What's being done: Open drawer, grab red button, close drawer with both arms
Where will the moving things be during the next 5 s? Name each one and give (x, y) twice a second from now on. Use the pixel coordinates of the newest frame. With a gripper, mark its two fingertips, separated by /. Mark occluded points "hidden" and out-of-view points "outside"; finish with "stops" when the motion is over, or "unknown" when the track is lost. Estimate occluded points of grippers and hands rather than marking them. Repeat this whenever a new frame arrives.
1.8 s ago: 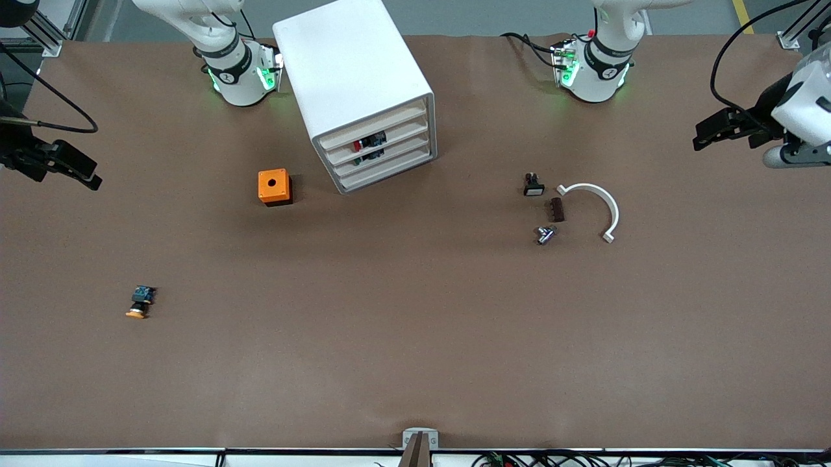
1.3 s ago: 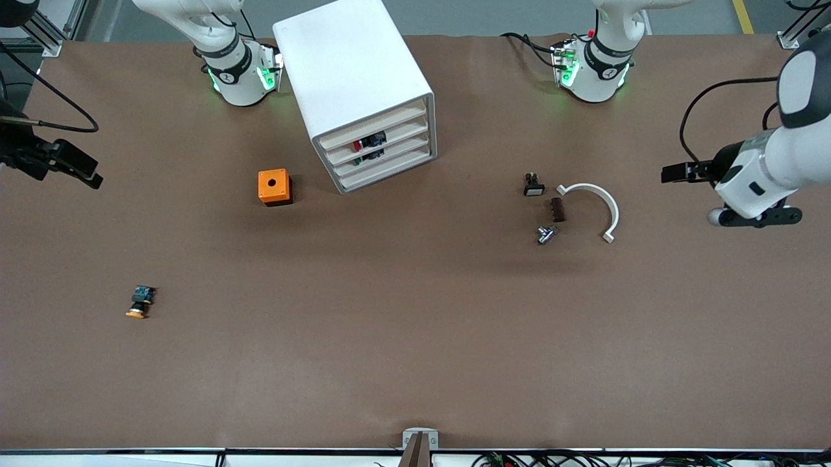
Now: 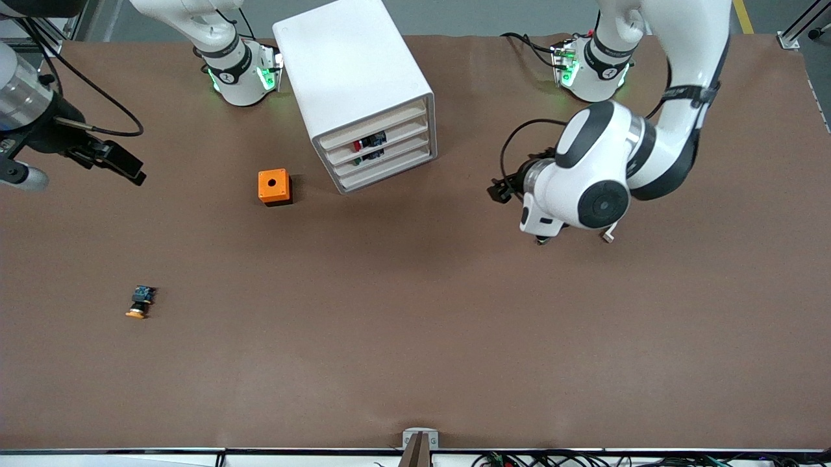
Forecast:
red push button: (370, 140) (370, 140) (370, 140) (370, 140) (370, 140) (370, 140) (370, 140) (377, 153) (387, 174) (397, 193) (396, 196)
white drawer: (365, 114) (365, 114) (365, 114) (365, 114) (365, 114) (365, 114) (365, 114) (371, 126) (381, 145) (389, 164) (388, 166)
robot's left gripper: (496, 182)/(530, 159) (452, 204)/(469, 170) (430, 191)/(434, 162) (418, 163)/(421, 139) (412, 143)/(414, 126) (407, 126)/(407, 117) (407, 124)/(407, 119) (412, 134)/(412, 131) (426, 162)/(426, 159) (433, 177)/(433, 173) (434, 201)/(436, 183)
robot's right gripper: (94, 165)/(140, 180) (140, 152)/(182, 174) (167, 144)/(203, 170) (189, 137)/(223, 165) (212, 129)/(245, 158) (229, 124)/(261, 154) (247, 125)/(277, 156) (282, 121)/(312, 152) (328, 121)/(354, 153) (376, 136)/(398, 165) (395, 147)/(418, 174)

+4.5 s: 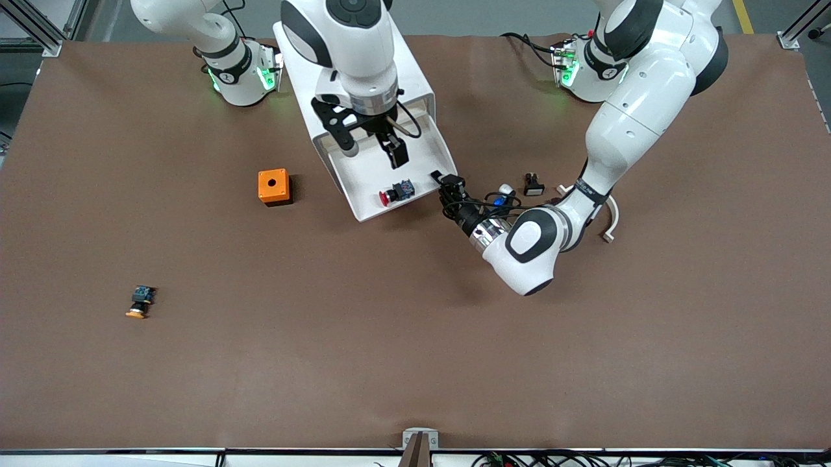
red push button: (397, 193) (396, 196) (396, 196) (396, 196) (396, 198) (395, 200) (381, 210) (325, 242) (250, 272) (190, 295) (168, 308)
robot's left gripper: (432, 177)/(433, 173) (434, 199)/(436, 182) (439, 224)/(453, 192) (460, 230)/(484, 202) (477, 257)/(504, 232) (476, 270)/(506, 248) (472, 275)/(505, 255) (465, 270)/(497, 251) (429, 238)/(463, 224) (409, 219)/(444, 208) (395, 202)/(430, 194)
robot's right gripper: (373, 135)/(396, 165) (395, 146)/(418, 173) (392, 162)/(413, 191) (395, 174)/(415, 202) (393, 181)/(411, 206) (396, 191)/(405, 203) (388, 196)/(397, 207) (325, 226)/(338, 236) (249, 258)/(266, 264) (177, 282)/(195, 284) (163, 300)/(179, 300)

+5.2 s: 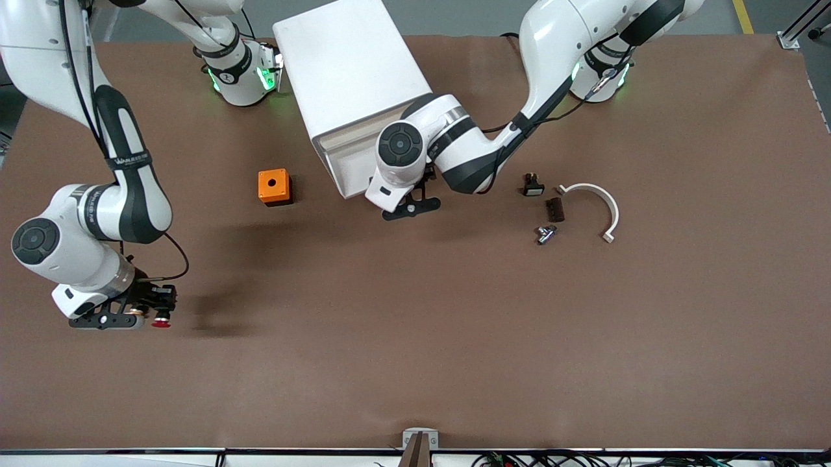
red push button: (162, 313) (162, 309) (173, 301) stops
white drawer: (377, 140) (368, 121) (365, 114) stops
robot's left gripper: (385, 189)/(420, 181) (380, 174)/(414, 166) (371, 159)/(404, 150) (372, 155)/(405, 146) (381, 175)/(414, 163) (434, 230)/(465, 210) (471, 256)/(501, 234) (529, 261)/(563, 238) (621, 214)/(666, 202) (656, 182)/(705, 176) (668, 168)/(715, 163)
robot's right gripper: (154, 304)/(170, 304) (152, 303)/(167, 303) (166, 294)/(180, 294) (161, 292)/(187, 292) (125, 276)/(163, 275) (107, 253)/(149, 250) (70, 208)/(118, 205) (43, 173)/(96, 170) (26, 154)/(83, 151) (19, 156)/(75, 154) (24, 169)/(80, 168)

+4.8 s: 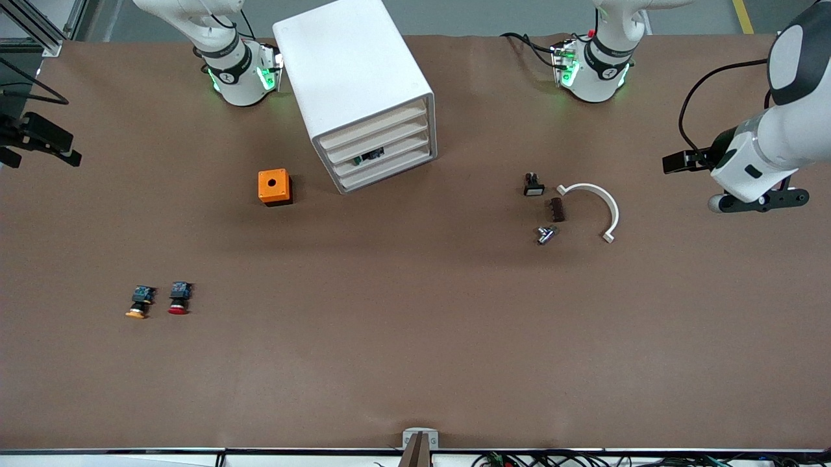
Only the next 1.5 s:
robot's left gripper: (667, 169)/(715, 164) (690, 177)/(738, 173) (715, 193)/(769, 188) (712, 180)/(765, 176)

